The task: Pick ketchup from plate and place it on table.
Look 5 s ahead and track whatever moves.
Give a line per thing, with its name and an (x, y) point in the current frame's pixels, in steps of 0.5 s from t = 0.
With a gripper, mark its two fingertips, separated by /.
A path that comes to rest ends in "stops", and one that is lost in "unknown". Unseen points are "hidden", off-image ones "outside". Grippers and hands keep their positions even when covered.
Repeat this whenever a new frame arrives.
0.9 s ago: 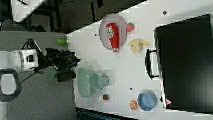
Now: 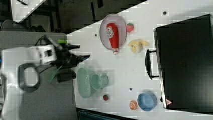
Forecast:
red ketchup bottle: (113, 37) (113, 37) (113, 37) (113, 37) (114, 35) (114, 33) (112, 35) (113, 43) (117, 53) (121, 64) (124, 69)
black robot gripper: (80, 46)/(90, 56) (90, 44)/(100, 50) (101, 41)/(110, 44) (110, 38)/(119, 38) (113, 37)/(119, 36) (115, 35)/(120, 34) (113, 37)/(118, 36) (113, 45)/(119, 45) (117, 55)/(122, 56) (120, 66)/(126, 67) (118, 68)/(124, 72)

